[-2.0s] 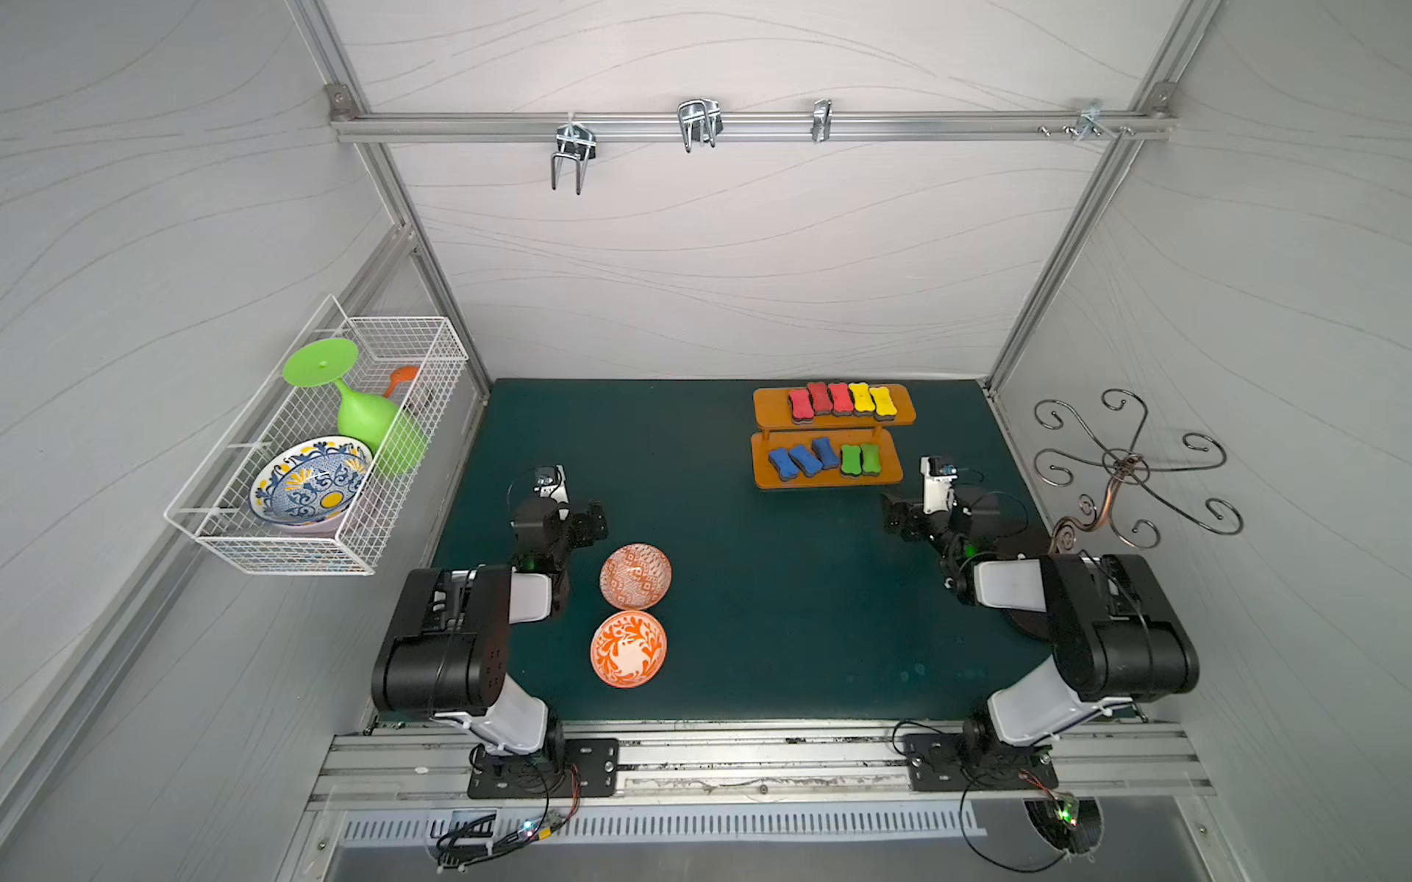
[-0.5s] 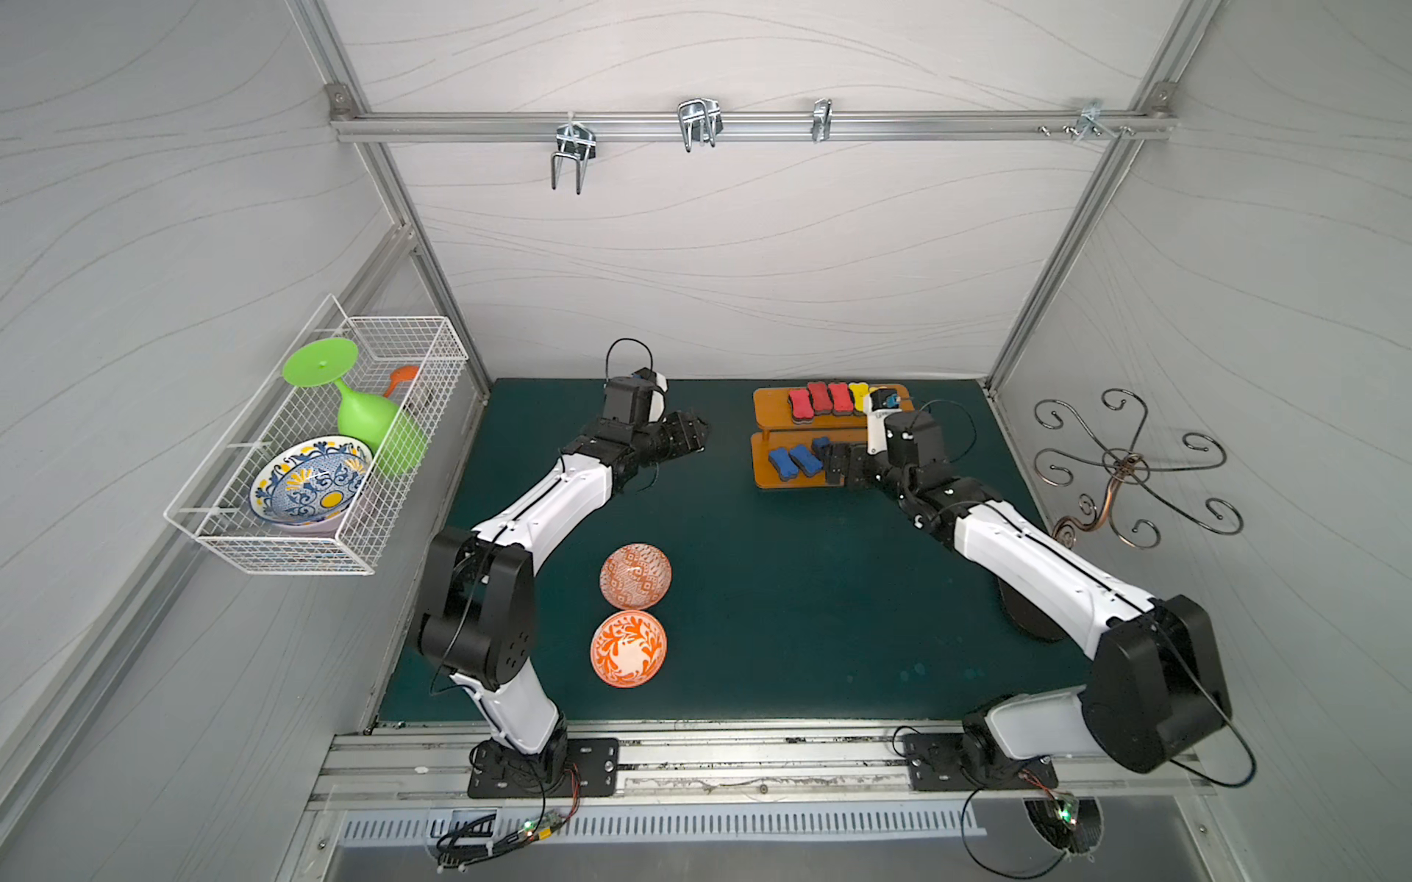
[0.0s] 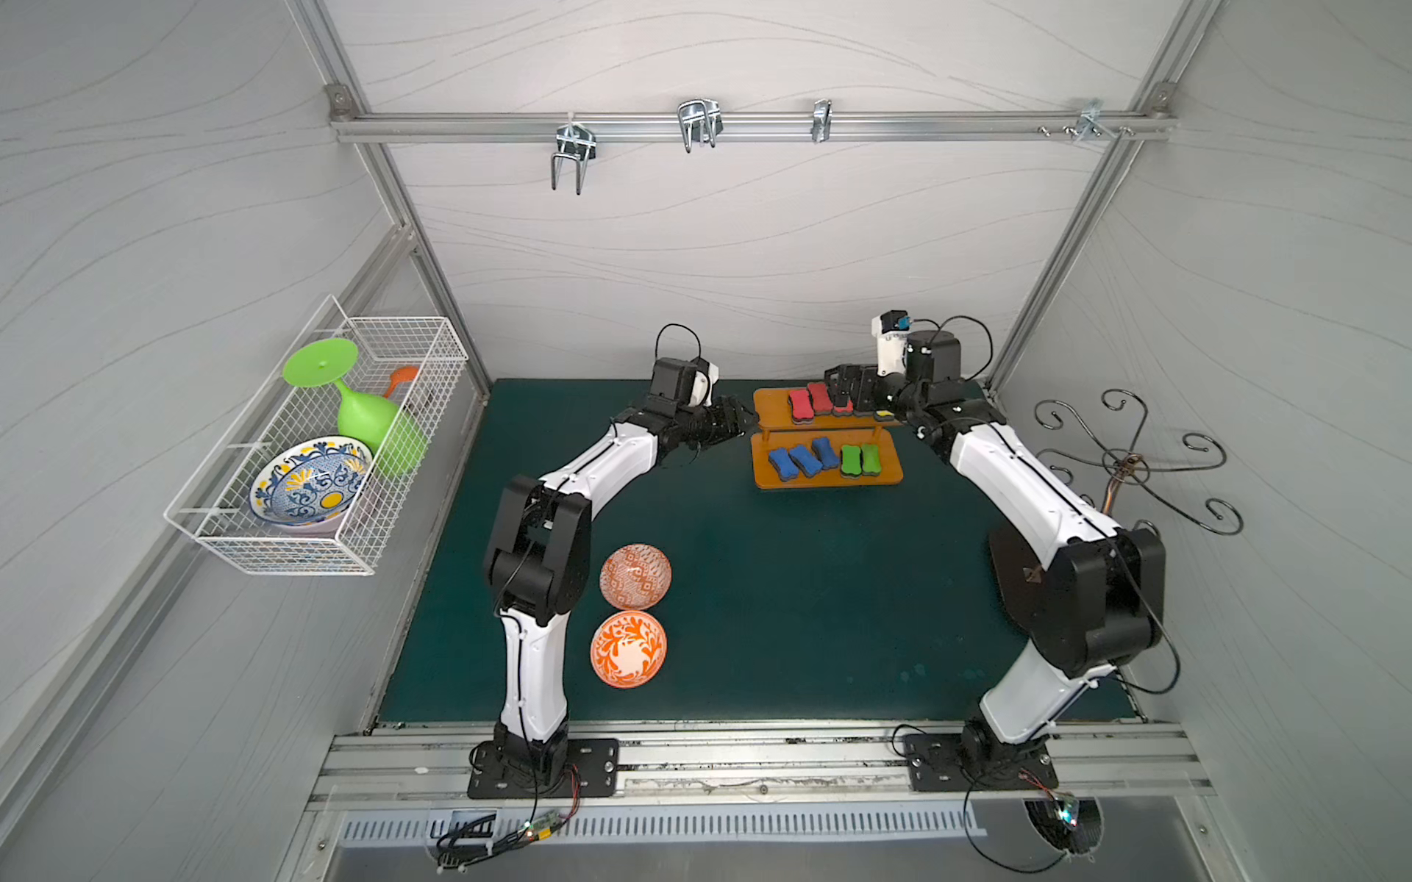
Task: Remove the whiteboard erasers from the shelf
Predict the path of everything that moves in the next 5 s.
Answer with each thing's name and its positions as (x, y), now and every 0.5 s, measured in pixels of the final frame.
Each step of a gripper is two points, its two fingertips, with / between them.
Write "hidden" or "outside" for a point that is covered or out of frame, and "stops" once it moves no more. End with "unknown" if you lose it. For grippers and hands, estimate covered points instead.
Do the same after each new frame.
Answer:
orange two-tier shelf: (832, 434) (832, 434) (834, 434) (804, 436) (772, 434) (772, 434) (772, 434) (773, 436) (774, 447) (775, 457) (777, 465)
yellow eraser: hidden hidden hidden hidden (821, 399) (821, 399) (821, 399) (821, 401) (823, 412) (826, 423) (828, 432)
yellow eraser: hidden hidden hidden (832, 397) (799, 397) (799, 397) (799, 397) (799, 399) (801, 409) (803, 420) (806, 428)
red eraser: (841, 399) (841, 399) (841, 399) (812, 399) (779, 397) (779, 397) (779, 397) (779, 399) (781, 410) (782, 421) (784, 430)
red eraser: (821, 397) (821, 397) (821, 397) (792, 399) (759, 399) (759, 399) (759, 399) (759, 401) (760, 411) (761, 420) (762, 428)
red eraser: (801, 404) (801, 404) (801, 404) (773, 406) (739, 406) (739, 406) (739, 406) (739, 408) (740, 417) (741, 427) (741, 434)
blue eraser: (783, 463) (783, 463) (785, 463) (758, 465) (728, 465) (728, 465) (728, 465) (728, 467) (727, 478) (726, 488) (726, 496)
blue eraser: (805, 461) (805, 461) (808, 459) (780, 461) (750, 461) (750, 461) (750, 461) (750, 463) (750, 473) (750, 483) (751, 492)
blue eraser: (825, 452) (825, 452) (827, 452) (800, 452) (770, 452) (770, 452) (770, 452) (770, 454) (771, 464) (772, 475) (773, 483)
green eraser: (852, 461) (852, 461) (852, 461) (826, 460) (794, 459) (794, 459) (794, 459) (795, 461) (796, 472) (797, 483) (799, 492)
green eraser: (871, 459) (871, 459) (871, 459) (844, 458) (814, 456) (814, 456) (814, 456) (814, 459) (816, 470) (817, 481) (819, 490)
left gripper: (757, 410)/(755, 426) (763, 406)/(761, 419) (763, 406)/(761, 412) (733, 411)/(731, 417) (702, 412)/(699, 419) (701, 412)/(699, 419) (699, 412)/(697, 419) (700, 414)/(697, 421) (700, 423)/(698, 430) (701, 432)/(699, 438) (702, 439)/(699, 446)
right gripper: (827, 373)/(830, 399) (823, 381)/(834, 408) (830, 381)/(838, 408) (833, 379)/(843, 404) (853, 356)/(861, 377) (841, 383)/(854, 397) (842, 399)/(852, 407) (839, 402)/(846, 406) (845, 414)/(850, 419) (850, 427)/(855, 433) (853, 437)/(857, 444)

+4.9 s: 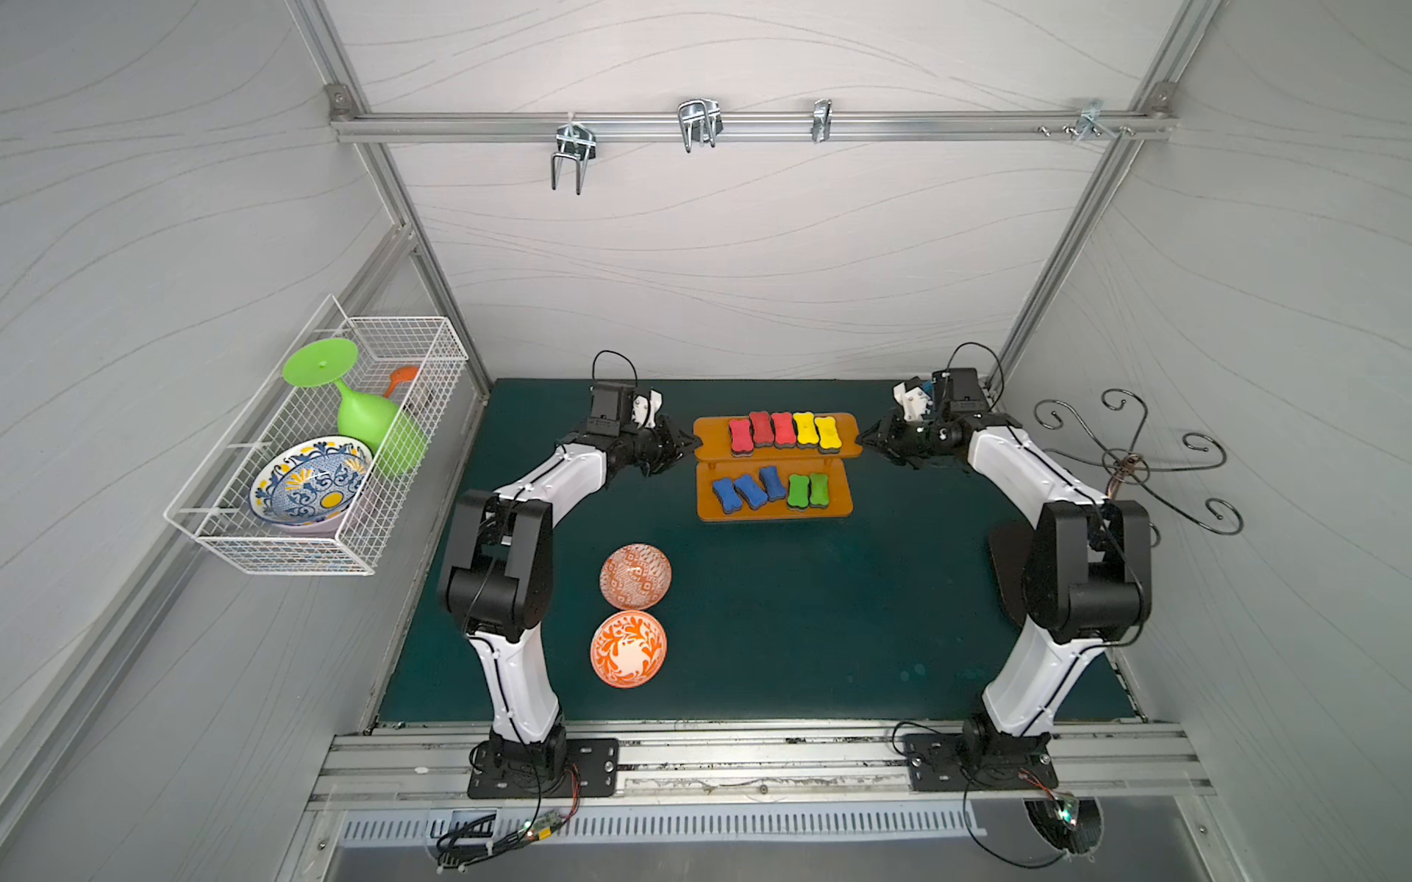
left gripper: (702, 439)/(699, 445) (702, 441)/(699, 448) (697, 443)/(694, 452) (692, 444)/(688, 455) (685, 450)/(681, 463) (670, 470)/(669, 487) (665, 481)/(665, 499) stops
right gripper: (854, 437)/(858, 443) (847, 437)/(854, 445) (845, 441)/(852, 450) (842, 446)/(851, 455) (839, 449)/(848, 459) (829, 445)/(838, 462) (824, 442)/(832, 462) stops

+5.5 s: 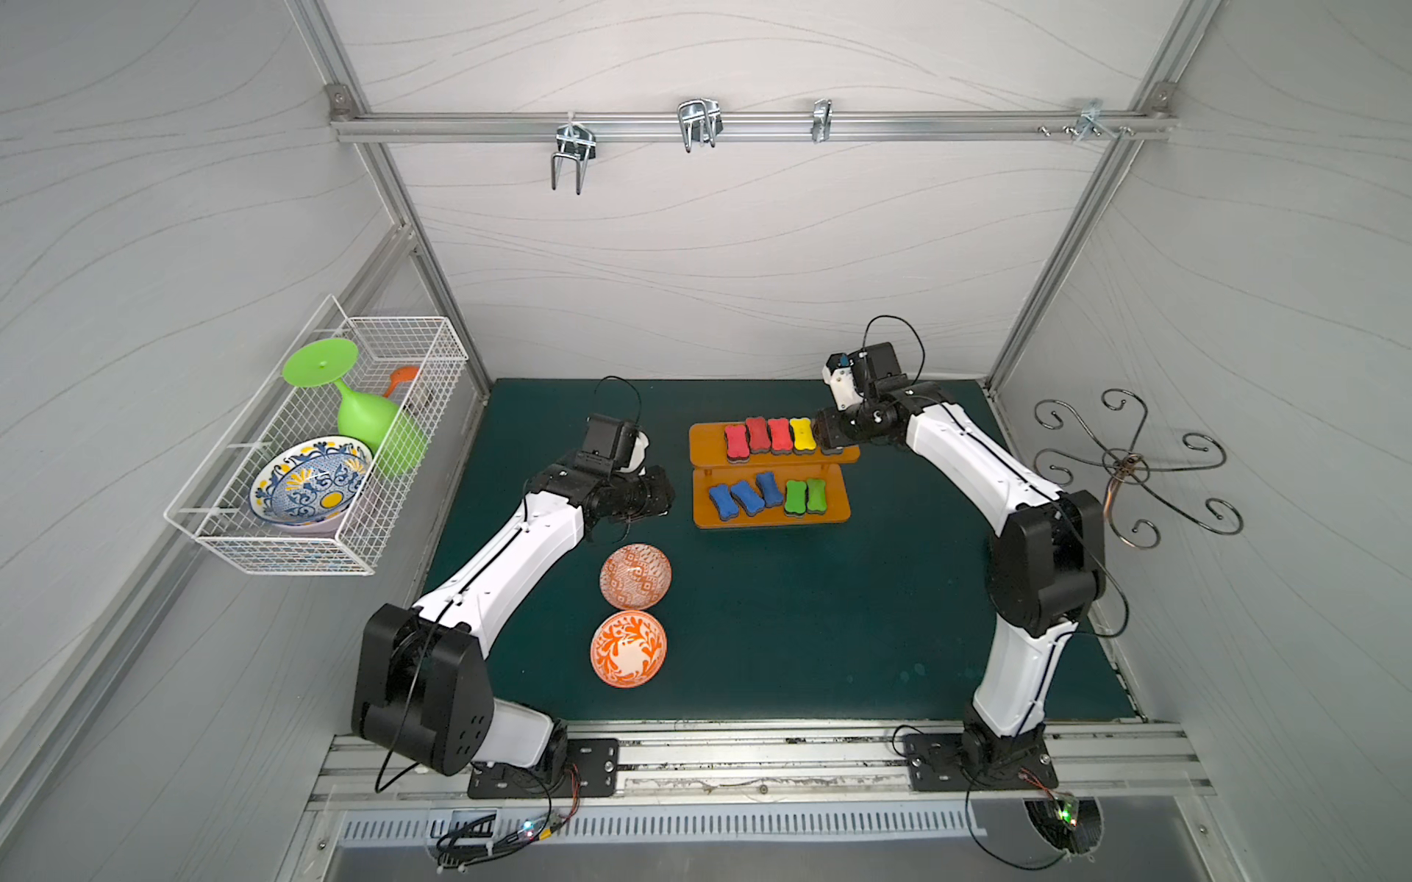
right gripper: (819, 432)/(825, 452) (836, 451)/(843, 472) (854, 470)/(860, 492) (861, 606)/(872, 630) (849, 655)/(860, 677) (847, 661)/(860, 684) (834, 598)/(841, 624) (825, 486)/(830, 508) (803, 437)/(807, 459) (794, 419)/(800, 441) (797, 421)/(802, 443)

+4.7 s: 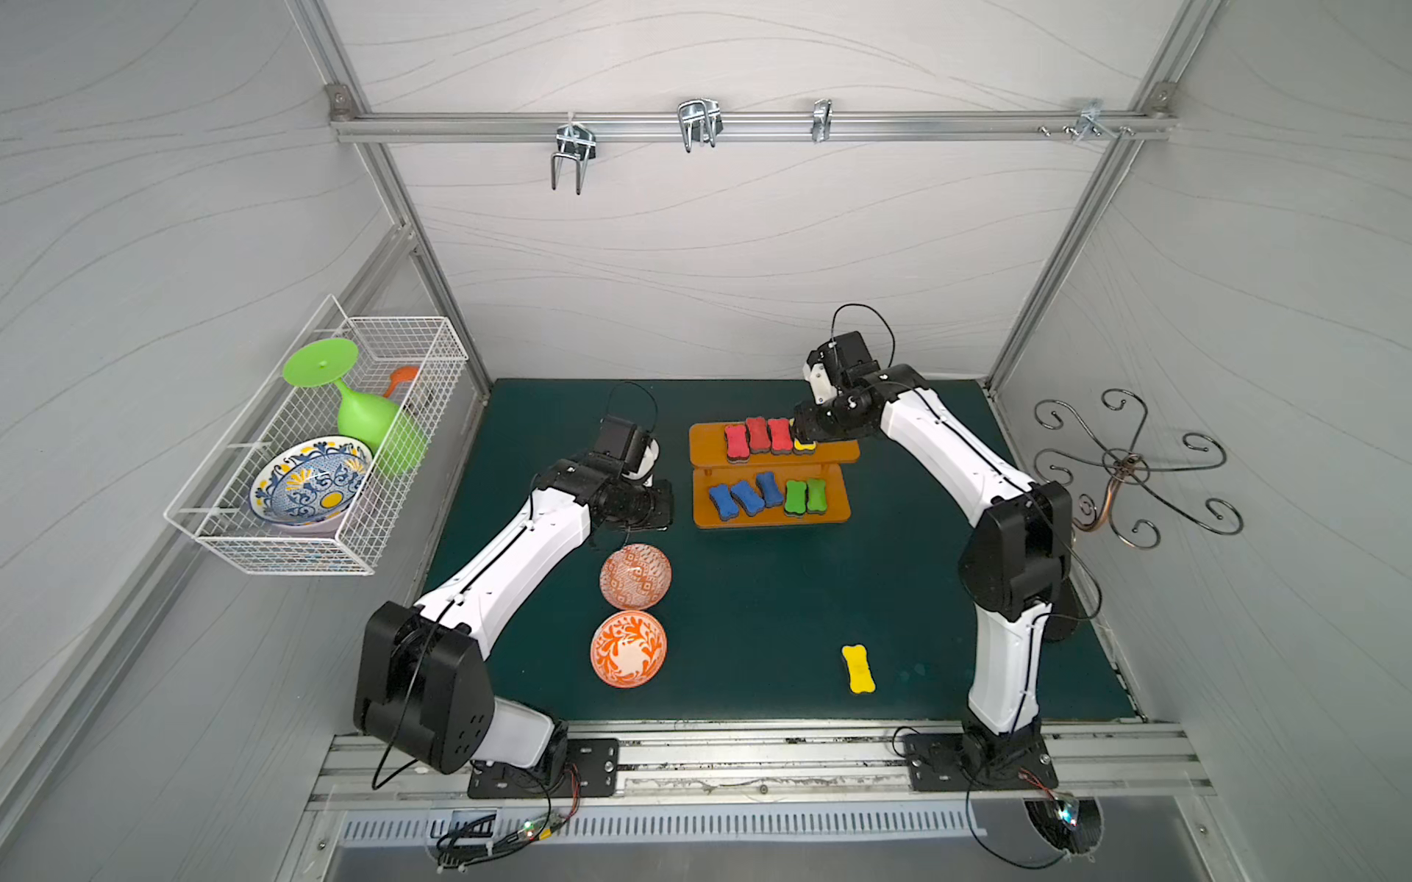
yellow eraser: (803, 434) (805, 434) (805, 434) (805, 432) hidden hidden hidden hidden hidden hidden (821, 668)
right gripper: (794, 421)/(801, 443) (799, 421)/(803, 443) (799, 419)/(803, 441) (797, 420)/(802, 440) (794, 426)/(800, 445) (798, 436)/(805, 457) (813, 473)/(820, 495) (822, 607)/(832, 632) (815, 658)/(826, 680) (809, 662)/(821, 684) (805, 635)/(815, 658)

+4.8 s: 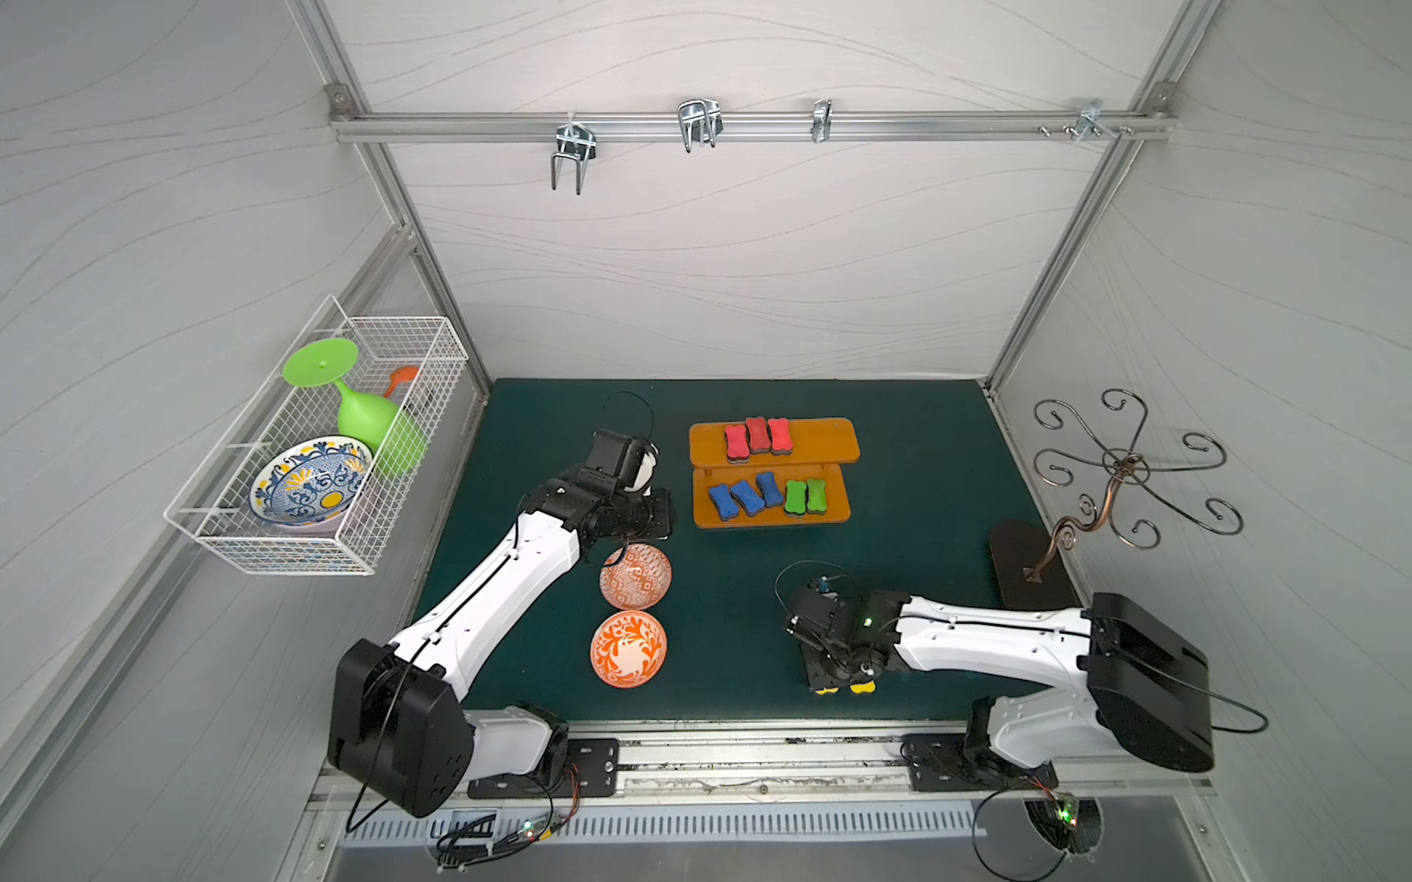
right gripper: (808, 664)/(821, 686) (801, 591)/(808, 615) (790, 458)/(797, 480) (771, 426)/(778, 445) (769, 426)/(775, 445) (773, 426)/(779, 445) (778, 423)/(785, 443) (781, 421)/(788, 441) (781, 422)/(787, 442) (780, 426)/(786, 446) (782, 434)/(788, 454)

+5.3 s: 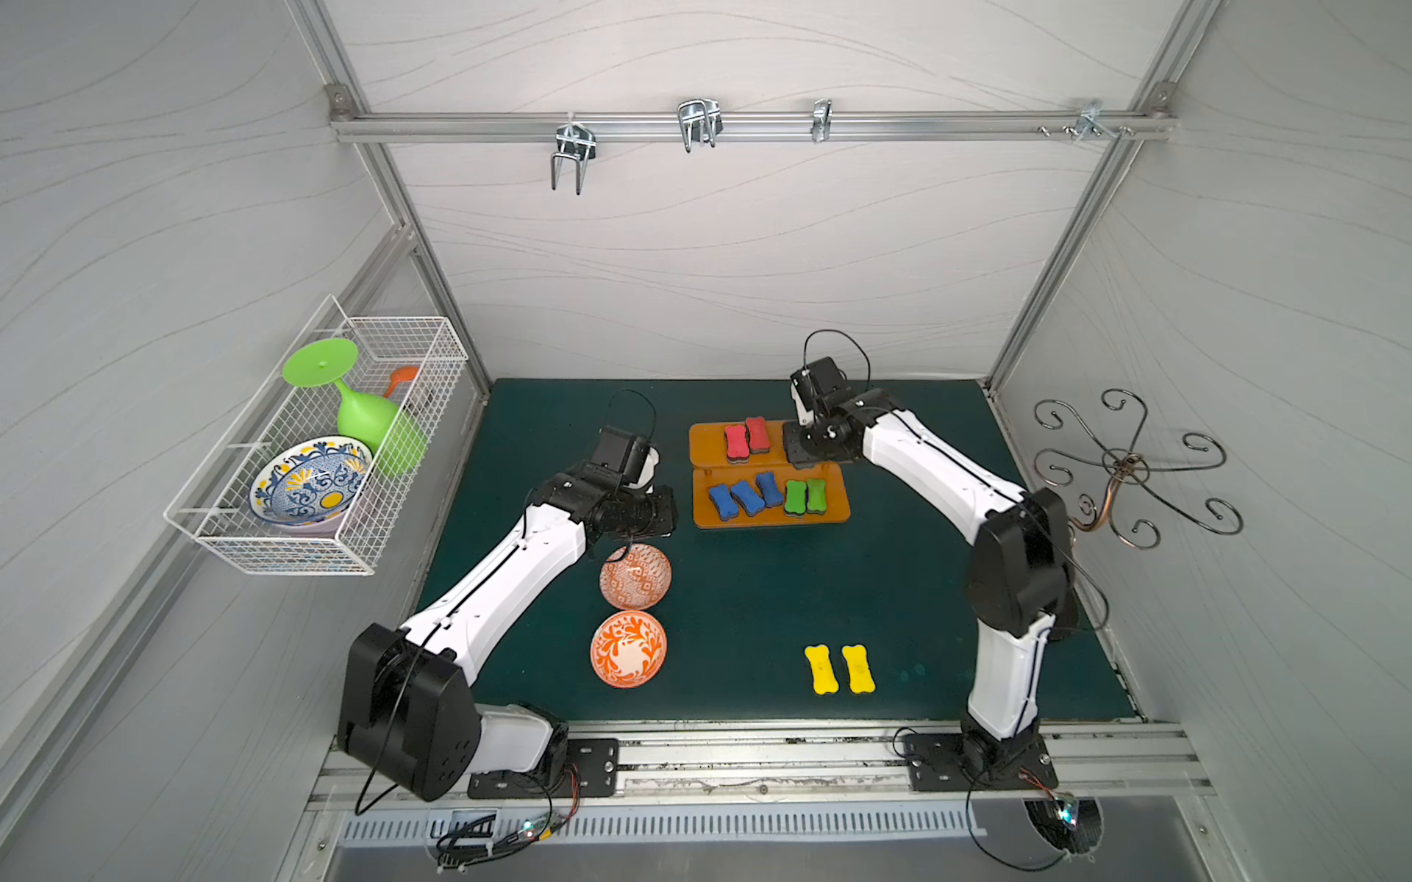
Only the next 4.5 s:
left gripper: (673, 509)/(673, 531) (665, 524)/(663, 546) (659, 529)/(658, 551) (671, 512)/(670, 535) (693, 483)/(691, 507) (740, 437)/(738, 459) (752, 428)/(750, 451) stops
right gripper: (785, 441)/(792, 463) (783, 590)/(793, 615) (772, 648)/(785, 671) (779, 621)/(790, 643) (797, 569)/(805, 591) (818, 534)/(828, 555) stops

